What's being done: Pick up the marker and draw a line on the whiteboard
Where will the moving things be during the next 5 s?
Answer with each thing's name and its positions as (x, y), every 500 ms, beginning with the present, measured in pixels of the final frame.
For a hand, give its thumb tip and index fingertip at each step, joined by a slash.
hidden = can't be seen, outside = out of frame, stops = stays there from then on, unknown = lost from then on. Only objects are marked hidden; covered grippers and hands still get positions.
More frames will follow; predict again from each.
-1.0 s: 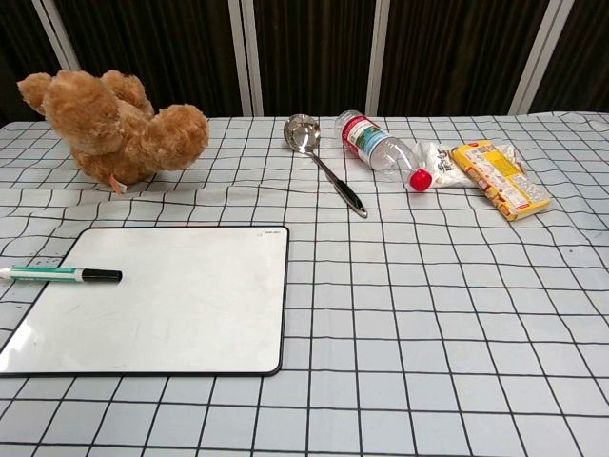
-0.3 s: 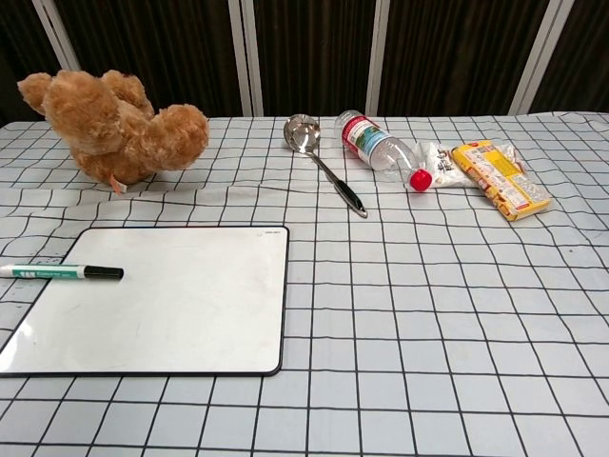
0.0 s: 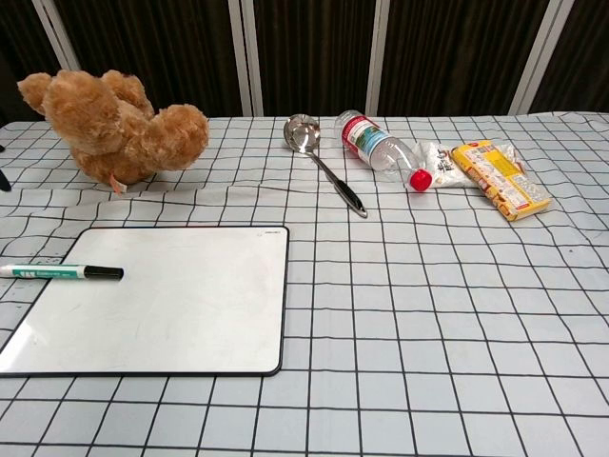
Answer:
green and white marker with black cap: (60, 272) (60, 272) (60, 272) (60, 272) (58, 273) (85, 247) (146, 210) (185, 211) (196, 219) (198, 222) (174, 214)
five-fingered robot hand: (0, 236)/(10, 189) (36, 277)/(48, 244) (50, 278)/(67, 250) (62, 284)/(73, 263) (65, 283)/(70, 268) (93, 257)/(95, 239) (149, 219)/(146, 197) (190, 218)/(188, 195) (202, 226)/(198, 202) (203, 230)/(199, 206) (179, 222)/(176, 199)

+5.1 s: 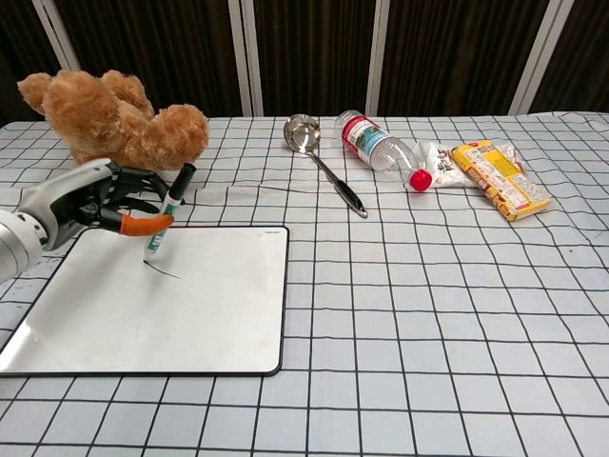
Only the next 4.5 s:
green and white marker with black cap: (168, 212) (136, 184) (171, 203) (178, 209) (175, 211) (168, 216) (156, 227) (129, 211) (82, 195) (19, 235)
five-fingered robot hand: (173, 220)/(170, 197) (143, 190)/(140, 169) (176, 209)/(173, 188) (184, 216)/(181, 194) (181, 216)/(177, 195) (173, 222)/(170, 201) (162, 231)/(159, 210) (135, 218)/(131, 194) (87, 205)/(85, 182) (26, 245)/(28, 223)

